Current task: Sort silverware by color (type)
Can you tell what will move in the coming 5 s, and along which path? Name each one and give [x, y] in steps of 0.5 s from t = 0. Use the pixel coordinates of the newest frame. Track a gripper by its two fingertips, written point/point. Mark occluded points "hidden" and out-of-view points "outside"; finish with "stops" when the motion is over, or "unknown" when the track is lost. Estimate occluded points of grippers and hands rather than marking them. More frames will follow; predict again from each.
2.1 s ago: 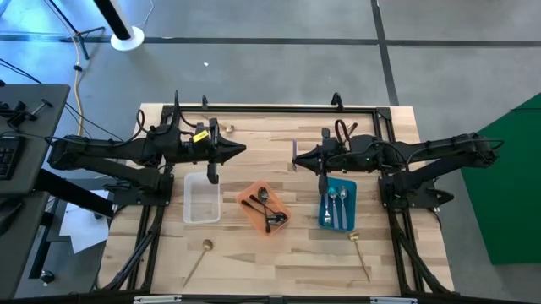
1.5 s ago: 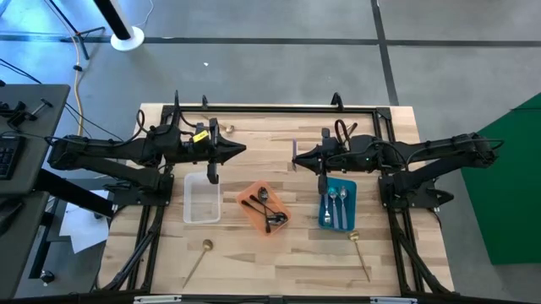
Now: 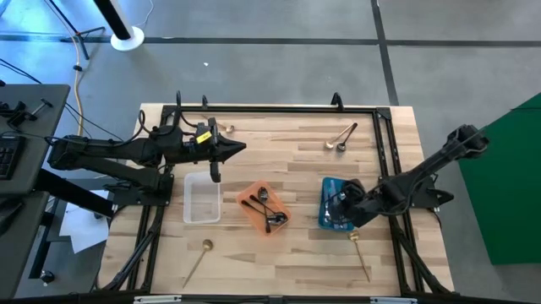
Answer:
robot's right gripper: [336, 210]/[336, 210] [339, 213]/[339, 213] [339, 212]/[339, 212] [338, 212]/[338, 212] [337, 212]/[337, 212] [337, 211]/[338, 211] [336, 211]/[340, 211] [334, 212]/[340, 210] [331, 213]/[337, 211] [347, 190]/[352, 187] [335, 160]/[338, 156]

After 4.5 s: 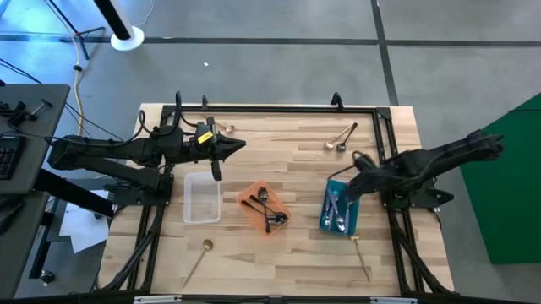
robot's left gripper: [246, 143]/[246, 143] [246, 141]/[246, 141] [242, 146]/[242, 146] [235, 137]/[235, 137] [244, 145]/[244, 145] stops
robot's right gripper: [347, 190]/[352, 187] [335, 160]/[338, 156] [313, 156]/[314, 148] [303, 150]/[303, 146] [301, 151]/[301, 151] stops

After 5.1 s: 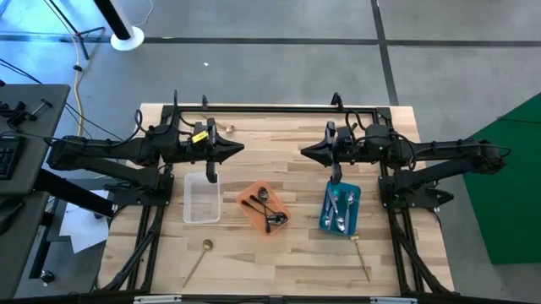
robot's right gripper: [301, 151]/[301, 151] [301, 151]/[301, 151] [301, 151]/[301, 151] [301, 151]/[301, 151] [301, 146]/[301, 146] [329, 134]/[329, 134] [349, 141]/[352, 142] [344, 141]/[350, 143] [348, 143]/[351, 143] [350, 149]/[350, 149] [357, 145]/[357, 145]

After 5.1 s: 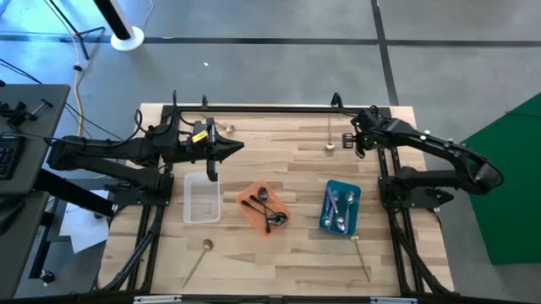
black spoon: [358, 139] [332, 140] [308, 143] [294, 154] [292, 157] [291, 158] [287, 168] [262, 199] [264, 207] stops
robot's right gripper: [358, 144]/[358, 144] [347, 140]/[347, 140] [307, 148]/[307, 148] [290, 161]/[290, 161] [291, 160]/[291, 160] [291, 160]/[291, 160] [288, 170]/[288, 170] [270, 203]/[270, 203] [271, 217]/[271, 217] [266, 211]/[266, 211] [273, 210]/[273, 210]

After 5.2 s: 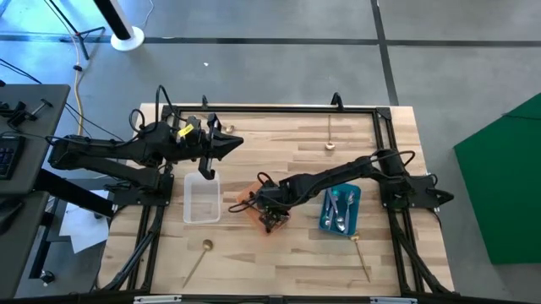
robot's right gripper: [273, 208]/[273, 208] [275, 207]/[275, 207] [275, 207]/[275, 207] [275, 207]/[275, 207] [275, 207]/[275, 207] [275, 207]/[275, 207] [275, 207]/[275, 207] [273, 209]/[277, 205] [273, 209]/[277, 205] [270, 207]/[273, 202] [289, 198]/[291, 192]

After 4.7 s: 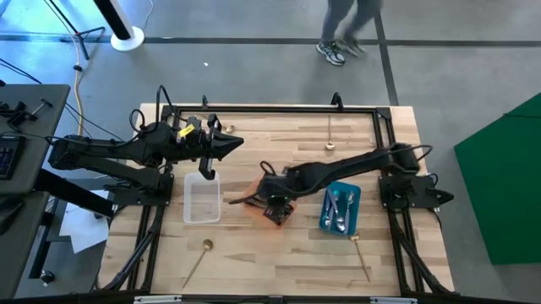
robot's left gripper: [244, 140]/[244, 140] [244, 140]/[244, 140] [245, 142]/[245, 142] [247, 154]/[247, 154] [235, 155]/[235, 155] stops
robot's right gripper: [270, 203]/[272, 198] [298, 202]/[299, 200] [308, 189]/[308, 189] [308, 173]/[308, 173] [294, 174]/[294, 174] [291, 175]/[291, 175] [291, 173]/[291, 173] [291, 171]/[291, 171] [291, 163]/[291, 163] [292, 149]/[292, 149] [321, 137]/[326, 135]

